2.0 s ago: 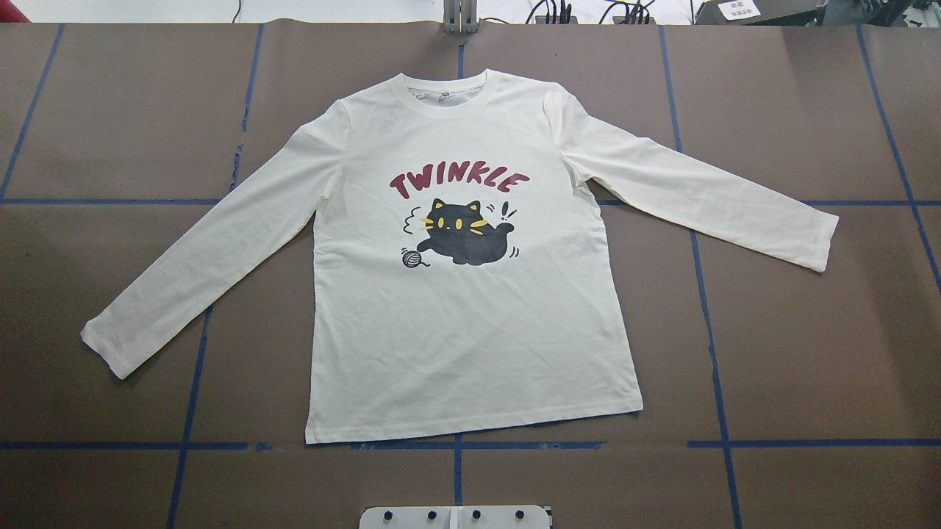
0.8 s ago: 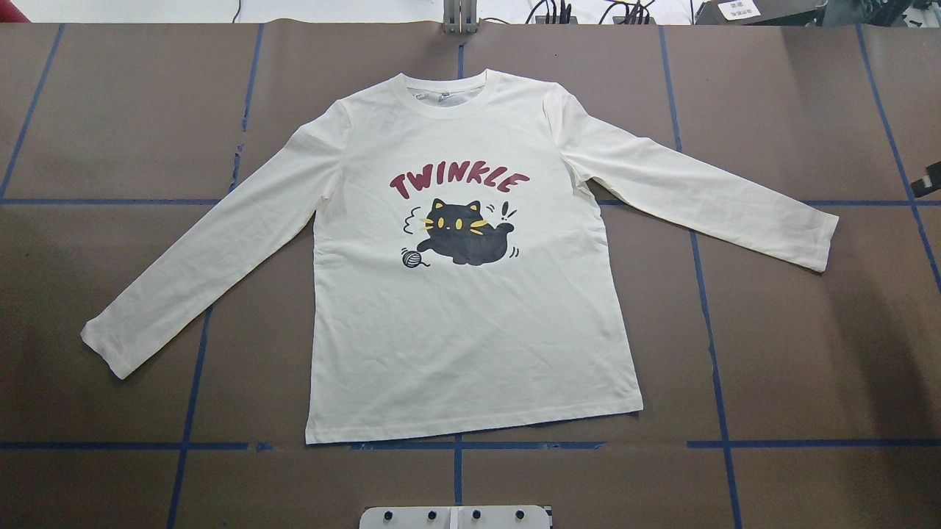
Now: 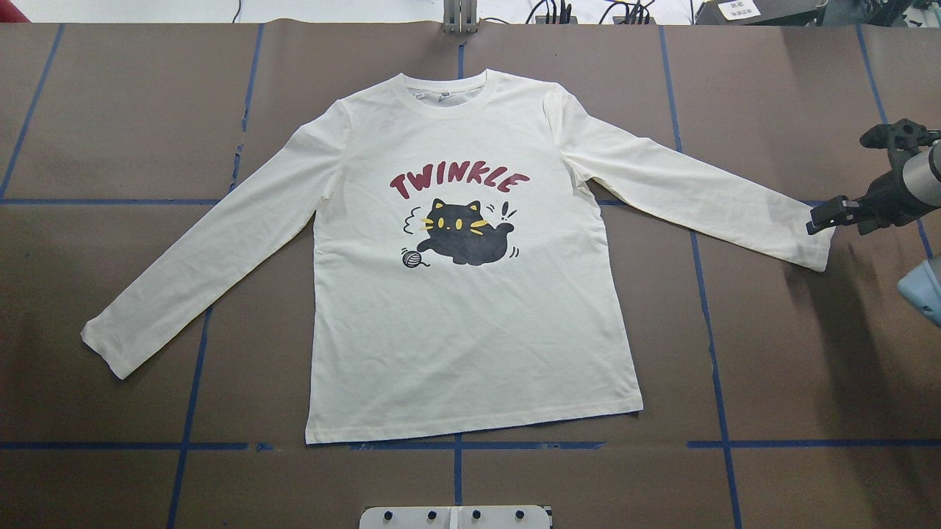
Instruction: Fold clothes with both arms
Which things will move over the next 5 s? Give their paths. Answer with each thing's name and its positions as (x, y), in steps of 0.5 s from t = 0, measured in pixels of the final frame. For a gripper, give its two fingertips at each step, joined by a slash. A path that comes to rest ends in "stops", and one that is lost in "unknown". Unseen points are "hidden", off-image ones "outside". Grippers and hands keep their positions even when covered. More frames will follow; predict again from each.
white long-sleeve shirt: (456, 256) (456, 256) (456, 256) (456, 256) (456, 256) (456, 256) (456, 256) (448, 255) (436, 255) (428, 258) (425, 260)
robot's right gripper: (810, 230)/(858, 229) (798, 222)/(846, 222) (798, 231)/(845, 231) (799, 240)/(846, 240) (804, 243)/(837, 242) (812, 243)/(823, 243) (811, 237)/(811, 237) (746, 192)/(747, 192) (607, 91)/(608, 92) (436, 95)/(437, 95) (355, 184)/(356, 184)

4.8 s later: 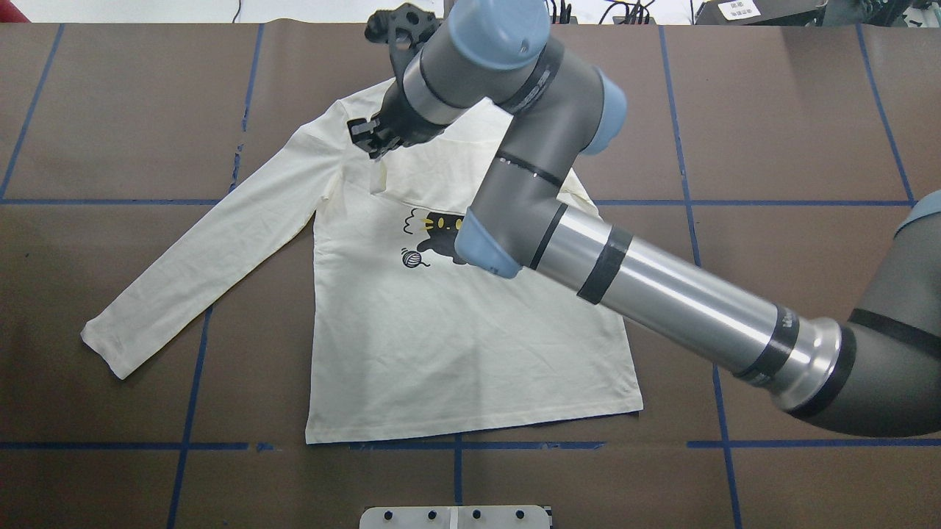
robot's left gripper: outside outside outside outside outside outside/(51, 192) (72, 283)/(124, 265) (84, 337)/(137, 314) (78, 342)/(131, 319) (79, 346)/(132, 324) (91, 346)/(131, 330)
robot's right gripper: (375, 152)/(376, 152) (348, 199)/(349, 199) (332, 217)/(333, 217) (308, 242)/(325, 238) (301, 233)/(359, 228) (422, 168)/(482, 169) (587, 145)/(644, 141) (628, 144)/(684, 139) stops

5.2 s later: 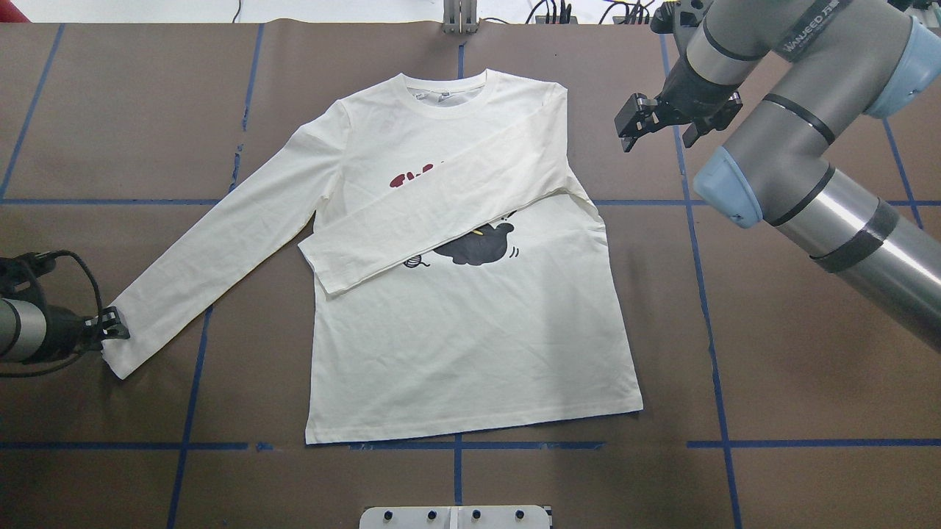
white long-sleeve shirt: (425, 263) (426, 263) (427, 263) (429, 263) (437, 259) (450, 259) (462, 262) stops
robot's left gripper: (100, 344)/(128, 333) (107, 346)/(130, 337) (119, 343)/(123, 342) (146, 339)/(148, 339) (190, 232)/(191, 232) (321, 125)/(322, 125) (501, 111)/(502, 111) (556, 162)/(560, 160) (577, 194)/(610, 178) (481, 198)/(533, 180) (344, 217)/(402, 211)
robot's right gripper: (626, 148)/(682, 144) (627, 149)/(683, 144) (626, 148)/(682, 144) (633, 152)/(689, 148) (701, 186)/(759, 182) (741, 214)/(800, 210) (742, 216)/(801, 213) (739, 215)/(798, 212) (730, 210)/(788, 207) (674, 224)/(731, 224) (590, 305)/(645, 311)

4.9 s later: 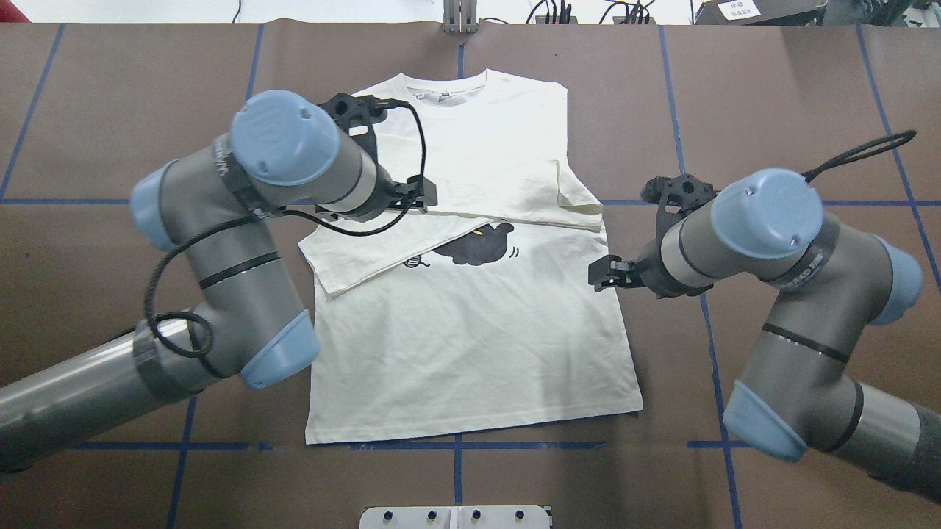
robot's left gripper: (367, 215)/(423, 207) (314, 221)/(375, 218) (314, 223)/(375, 221) (319, 224)/(380, 221) (323, 224)/(383, 221) (322, 225)/(381, 223) (325, 289)/(382, 278) (306, 390)/(355, 374) (281, 437)/(329, 420) (286, 443)/(332, 427) (292, 440)/(333, 426)
robot's right gripper: (600, 286)/(656, 292) (581, 376)/(637, 383) (591, 393)/(647, 402) (604, 397)/(659, 406) (615, 400)/(640, 404) (623, 400)/(624, 401) (616, 390)/(617, 390) (613, 379)/(615, 380) stops

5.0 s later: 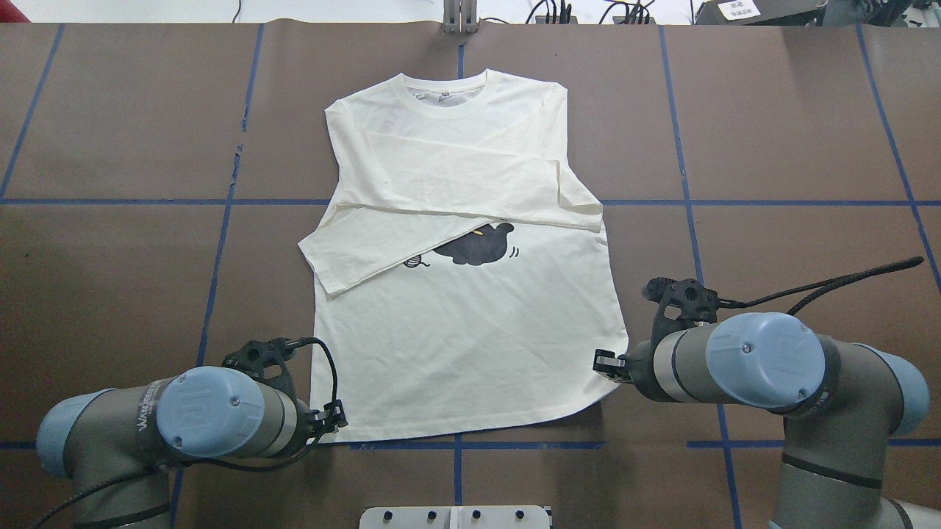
white long-sleeve shirt: (462, 263) (462, 263) (462, 263) (462, 263) (458, 266) (460, 314) (462, 340) (459, 306) (454, 272) (444, 241) (442, 229)
robot's left gripper: (293, 440)/(334, 425) (300, 435)/(330, 425) (305, 431)/(326, 424) (317, 428)/(319, 427) (313, 429)/(314, 429) (307, 461)/(309, 461) (299, 513)/(301, 513) (296, 442)/(297, 442) (284, 313)/(285, 313) (267, 182)/(268, 182) (275, 165)/(276, 165)
robot's right gripper: (613, 373)/(614, 373) (612, 370)/(613, 370) (611, 368)/(613, 368) (610, 367)/(612, 368) (613, 374)/(614, 374) (636, 422)/(638, 423) (642, 479)/(644, 479) (613, 394)/(614, 394) (606, 260)/(607, 261) (588, 157)/(589, 157) (596, 138)/(596, 139)

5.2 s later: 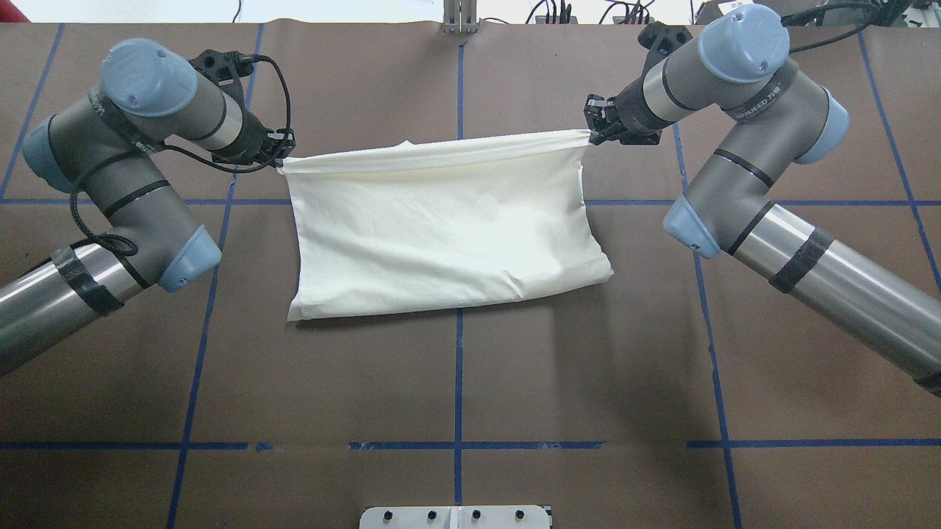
white long-sleeve shirt: (443, 226) (445, 228) (445, 229) (445, 229) (445, 229) (445, 229) (456, 235) (478, 253) (535, 311) (543, 326) (551, 341)
robot's left gripper: (279, 162)/(280, 162) (294, 159)/(295, 159) (283, 164)/(310, 156) (271, 162)/(321, 147) (273, 158)/(324, 141) (272, 157)/(323, 141) (272, 158)/(323, 141) (272, 158)/(323, 142) (273, 159)/(324, 143) (288, 170)/(339, 154) (355, 271)/(402, 245)
robot's right gripper: (593, 139)/(594, 139) (578, 136)/(579, 137) (565, 139)/(588, 149) (566, 186)/(613, 203) (591, 256)/(639, 269) (570, 250)/(614, 260) (590, 255)/(596, 257) (622, 313)/(623, 313) (646, 443)/(647, 443) (633, 500)/(641, 499) (579, 403)/(628, 402)

